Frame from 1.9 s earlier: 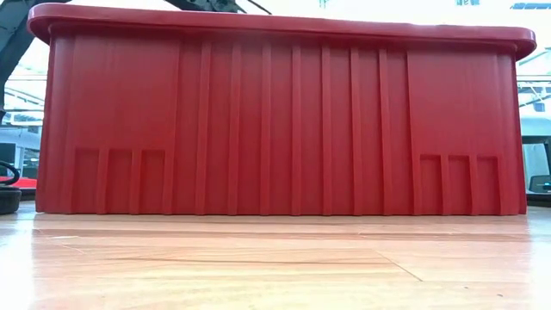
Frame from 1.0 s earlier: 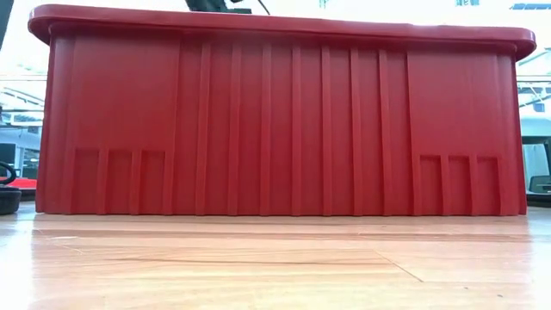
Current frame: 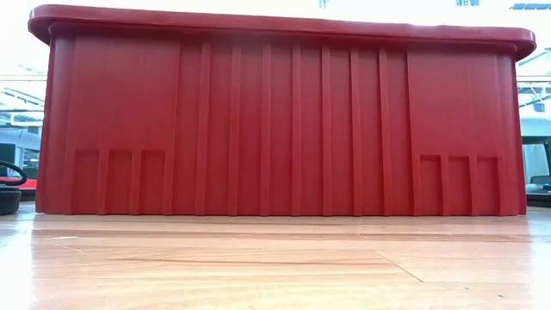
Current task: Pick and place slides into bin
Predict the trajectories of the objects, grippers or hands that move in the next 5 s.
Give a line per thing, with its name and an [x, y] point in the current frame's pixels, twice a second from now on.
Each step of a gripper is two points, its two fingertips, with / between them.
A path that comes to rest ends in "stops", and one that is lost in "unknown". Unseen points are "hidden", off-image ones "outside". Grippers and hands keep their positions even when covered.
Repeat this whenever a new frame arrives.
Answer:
red plastic bin: [282, 116] [282, 116] [286, 118] [299, 123] stops
left gripper: outside outside [93, 18]/[104, 16] [127, 40]/[137, 38] outside outside outside outside outside outside outside

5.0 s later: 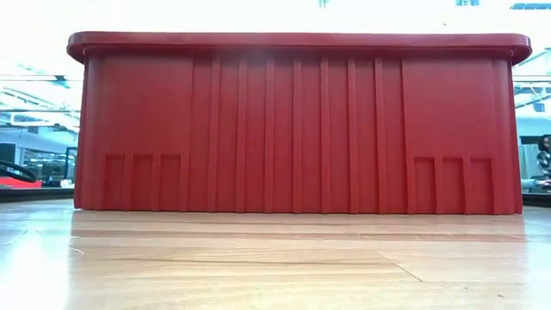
left gripper: outside outside outside outside outside outside outside [224, 107]/[234, 107] [241, 127]/[252, 127] [249, 135]/[259, 135] [251, 146]/[262, 146]

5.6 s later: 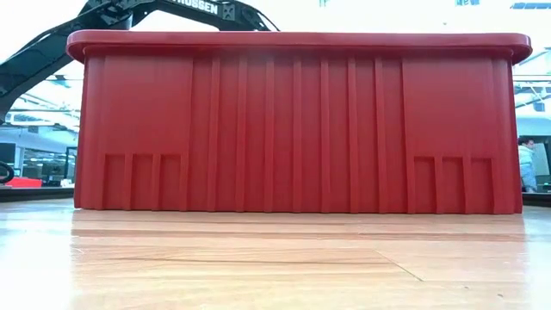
red plastic bin: [299, 123] [299, 123] [298, 122] [296, 118] [291, 114] [291, 114] [298, 114] [310, 113] [315, 109] stops
left gripper: [254, 159]/[264, 159] [248, 162]/[263, 162] [244, 160]/[265, 160] [234, 161]/[256, 161] [225, 144]/[246, 144] [228, 125]/[250, 125] [237, 137]/[258, 137] [250, 152]/[271, 152] [250, 145]/[271, 145] [250, 140]/[271, 140] [250, 138]/[271, 138]

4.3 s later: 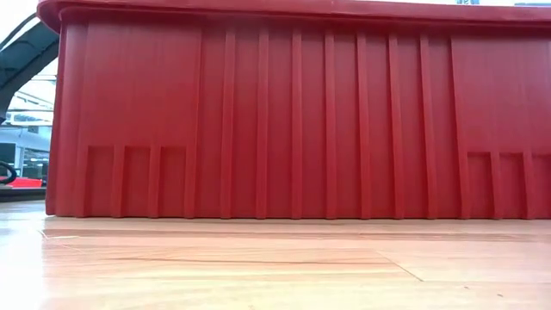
left gripper: [250, 142]/[271, 142] [250, 138]/[271, 138] [250, 138]/[271, 138] [258, 132]/[280, 132] [267, 126]/[288, 126] [275, 121]/[297, 121] [265, 121]/[286, 121] [254, 121]/[276, 121] [250, 130]/[271, 130] [250, 146]/[271, 146] [250, 159]/[271, 159]

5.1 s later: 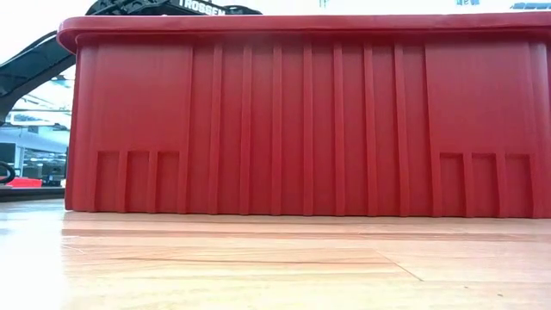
left gripper: [250, 159]/[271, 159] [255, 152]/[277, 152] [259, 147]/[280, 147] [261, 131]/[283, 131] [245, 94]/[267, 94] [202, 60]/[224, 60] outside outside outside outside outside
right gripper: outside outside outside outside outside outside [297, 90]/[319, 90] [306, 138]/[327, 138] [306, 138]/[327, 138] [309, 127]/[331, 127] [313, 128]/[335, 128]

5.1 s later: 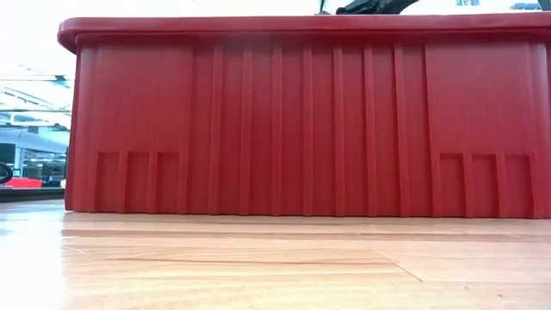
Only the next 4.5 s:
right gripper: [314, 129]/[336, 129] [331, 133]/[353, 133] [340, 133]/[362, 133] [344, 133]/[366, 133] [344, 129]/[366, 129] [359, 131]/[381, 131] [375, 133]/[396, 133] [396, 133]/[418, 133] stops

